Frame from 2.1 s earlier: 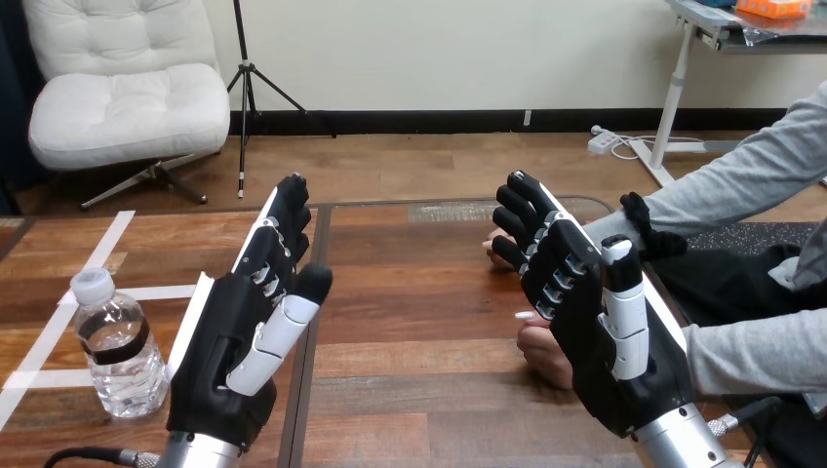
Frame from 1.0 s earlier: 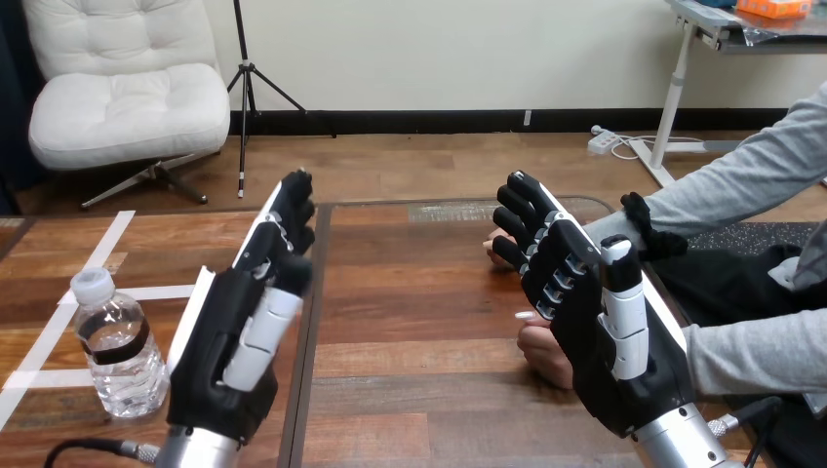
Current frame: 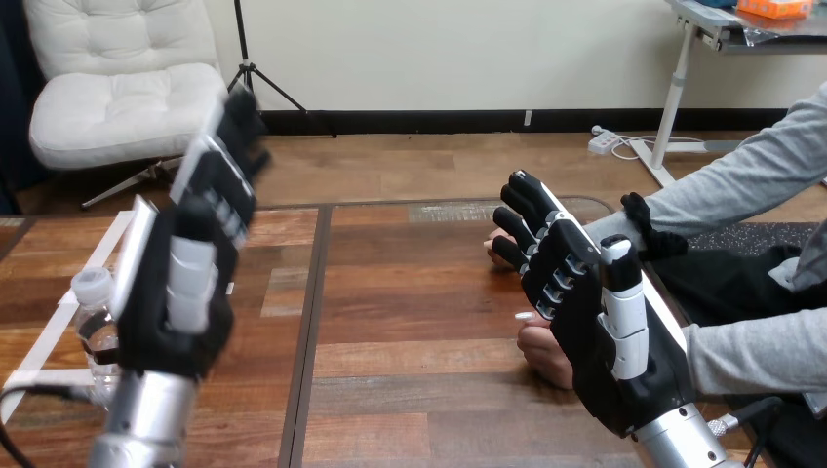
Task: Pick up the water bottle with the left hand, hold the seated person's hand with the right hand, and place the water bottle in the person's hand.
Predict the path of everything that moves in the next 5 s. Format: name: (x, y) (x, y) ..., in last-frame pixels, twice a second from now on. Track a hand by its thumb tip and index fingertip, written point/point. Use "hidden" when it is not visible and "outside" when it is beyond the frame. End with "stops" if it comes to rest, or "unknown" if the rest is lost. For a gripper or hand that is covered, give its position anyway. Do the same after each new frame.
left robot hand: (196, 202)/(242, 89) (142, 165)/(193, 45) (88, 129)/(145, 0) (20, 121)/(56, 0) (1, 115)/(8, 0) outside outside outside outside outside outside

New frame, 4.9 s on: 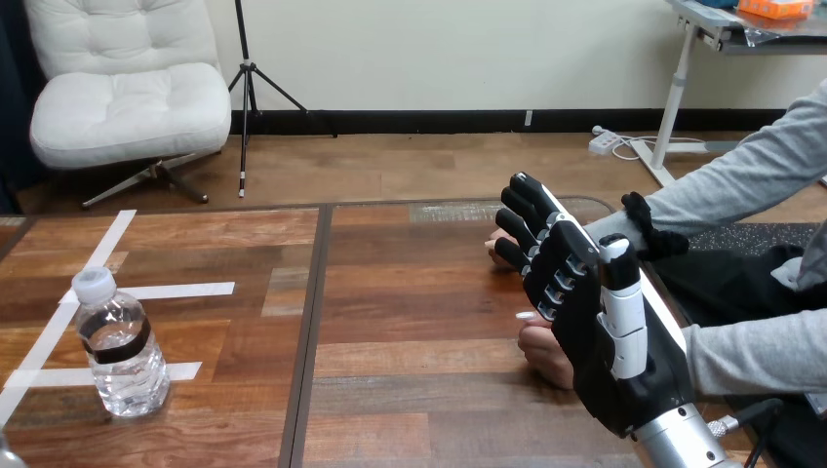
left robot hand: outside outside (0, 181)/(0, 103) (16, 181)/(0, 107) (56, 182)/(0, 117) (90, 187)/(0, 126) (116, 200)/(0, 134) (141, 213)/(0, 142) (173, 249)/(15, 140) (190, 269)/(39, 165) (198, 273)/(50, 167)

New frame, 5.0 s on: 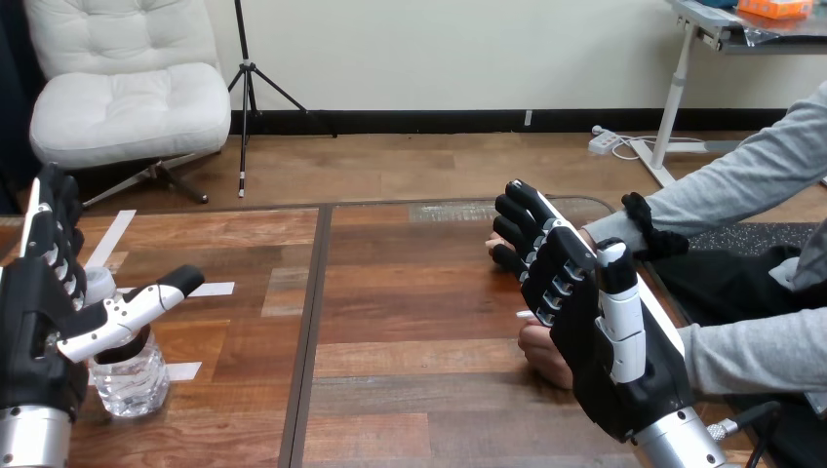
clear plastic water bottle: (121, 346) (121, 346) (121, 346) (121, 346) (121, 346) (121, 346) (121, 346) (121, 344) (119, 336) (120, 329) (121, 324)
left robot hand: (198, 273)/(50, 167) (193, 275)/(45, 169) (185, 286)/(36, 189) (176, 297)/(27, 216) (150, 299)/(0, 229) (138, 307)/(0, 243) (130, 307)/(0, 254) (131, 298)/(0, 255) (135, 290)/(0, 244) (143, 288)/(11, 244) (152, 288)/(24, 247)

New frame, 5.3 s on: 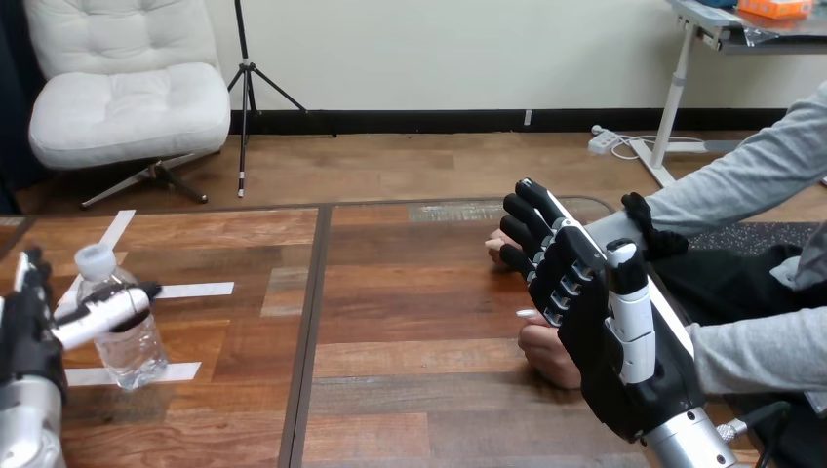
left robot hand: (158, 288)/(32, 248) (167, 294)/(50, 256) (177, 299)/(68, 264) (186, 305)/(85, 271) (178, 303)/(75, 274) (170, 302)/(65, 276) (162, 300)/(54, 278) (162, 302)/(70, 278) (166, 305)/(82, 280) (177, 308)/(87, 282) (182, 305)/(89, 277)

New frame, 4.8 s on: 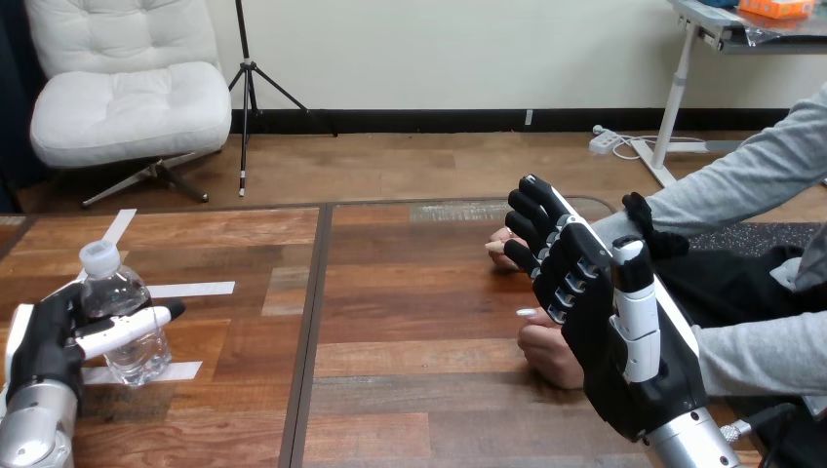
clear plastic water bottle: (125, 317) (125, 317) (122, 319) (121, 322) (121, 323) (120, 322) (119, 315) (118, 302) (121, 287) (137, 267) (151, 247)
left robot hand: (182, 308)/(90, 279) (181, 300)/(88, 274) (167, 292)/(77, 273) (163, 291)/(72, 273) (165, 292)/(72, 275) (165, 292)/(71, 274) (165, 286)/(70, 264) (167, 274)/(70, 245) (172, 261)/(73, 225) (190, 245)/(91, 198) (209, 229)/(109, 171)

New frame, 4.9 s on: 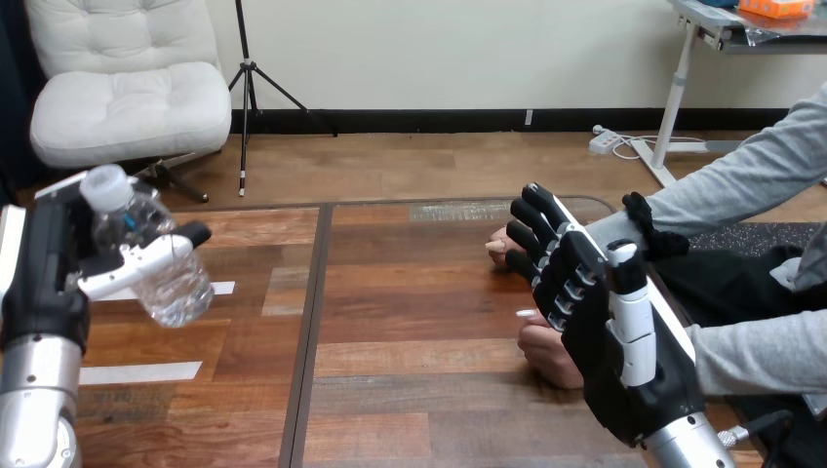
clear plastic water bottle: (149, 249) (162, 239) (179, 252) (188, 256) (195, 255) stops
left robot hand: (207, 231)/(106, 173) (217, 220)/(121, 163) (234, 233)/(139, 177) (242, 236)/(147, 180) (248, 235)/(153, 180) (253, 235)/(157, 180) stops
right robot hand: (622, 244)/(529, 187) (601, 260)/(514, 202) (559, 260)/(500, 221) (573, 264)/(522, 213) (584, 257)/(542, 206) (573, 269)/(547, 213) (560, 291)/(548, 222) (560, 312)/(552, 235) (561, 332)/(556, 248) (565, 340)/(561, 255) (575, 348)/(574, 264)

